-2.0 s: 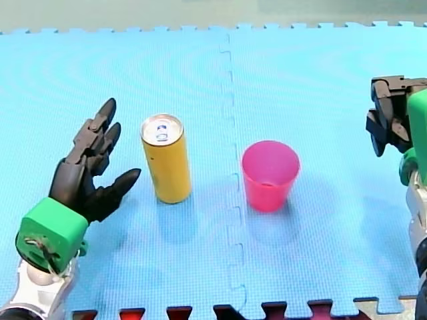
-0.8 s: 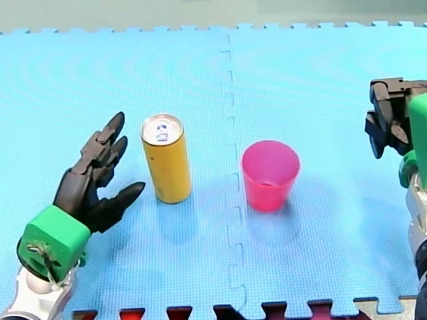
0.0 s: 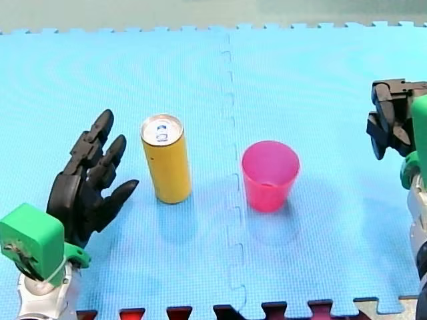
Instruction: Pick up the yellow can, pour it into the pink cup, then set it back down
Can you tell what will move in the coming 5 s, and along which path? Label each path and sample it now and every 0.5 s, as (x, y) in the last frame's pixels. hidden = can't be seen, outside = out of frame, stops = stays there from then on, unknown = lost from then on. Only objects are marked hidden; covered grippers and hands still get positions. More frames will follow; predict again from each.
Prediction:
robot's left hand: (129, 155) (128, 155) (132, 147) (140, 144) (161, 151) (167, 154) (167, 153) (158, 143) (159, 141) (166, 144) (175, 148)
robot's right hand: (367, 132) (368, 132) (369, 132) (370, 132) (372, 131) (376, 130) (378, 129) (382, 128) (385, 127) (389, 127) (391, 128)

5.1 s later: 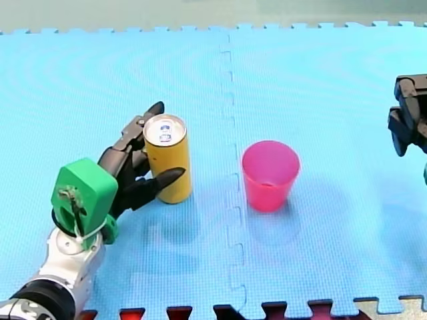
robot's left hand: (176, 149) (176, 150) (169, 162) (163, 163) (160, 161) (157, 161) (157, 163) (159, 166) (160, 163) (174, 154) (180, 155)

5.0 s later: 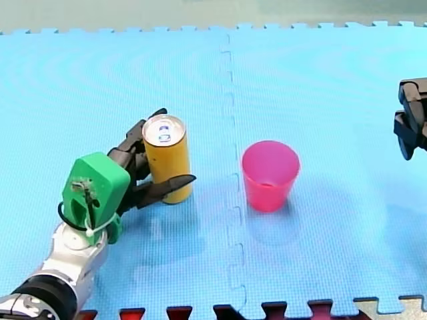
yellow can: (169, 161) (171, 161) (167, 160) (165, 160) (164, 154) (168, 124) (170, 116) (174, 101) (181, 95) (190, 101) (209, 106)
robot's left hand: (180, 155) (183, 157) (183, 159) (181, 160) (178, 159) (185, 122) (186, 119) (188, 101) (191, 98) (197, 105) (219, 114)
robot's right hand: (396, 132) (396, 133) (396, 134) (395, 134) (394, 133) (388, 132) (383, 133) (378, 135) (371, 137) (364, 140) (359, 140)

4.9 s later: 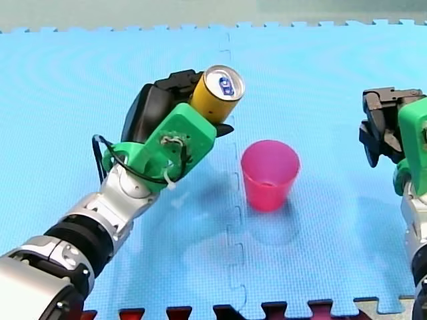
yellow can: (209, 107) (209, 104) (204, 103) (204, 103) (211, 102) (216, 108) (215, 118) (218, 123) (219, 116) (208, 97) (191, 96)
robot's left hand: (217, 114) (221, 111) (210, 108) (208, 107) (215, 105) (217, 111) (211, 122) (211, 131) (211, 130) (212, 104) (196, 91)

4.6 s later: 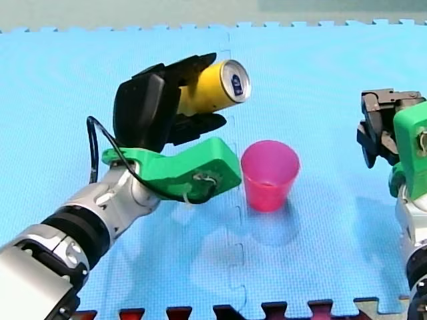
yellow can: (205, 92) (188, 97) (171, 102) (165, 109) (156, 118) (141, 136) (135, 146) (137, 146) (139, 140) (142, 139) (149, 144)
robot's left hand: (210, 102) (195, 95) (177, 101) (178, 108) (176, 113) (156, 133) (146, 142) (149, 146) (154, 136) (157, 134) (163, 143)
robot's right hand: (356, 141) (359, 141) (361, 141) (362, 140) (364, 140) (365, 140) (366, 141) (368, 140) (372, 138) stops

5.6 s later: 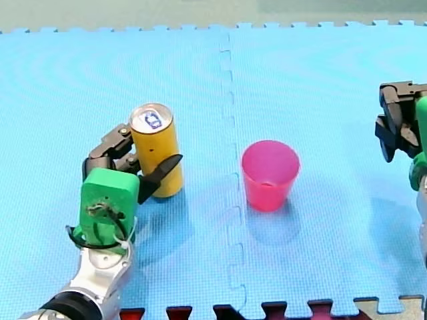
robot's left hand: (174, 148) (164, 137) (162, 135) (161, 134) (163, 152) (153, 161) (128, 151) (116, 153) (109, 158) (98, 152) (86, 148)
robot's right hand: (376, 134) (378, 134) (379, 133) (379, 133) (374, 133) (368, 133) (369, 131) (370, 131) (370, 130) (369, 130) (367, 131)

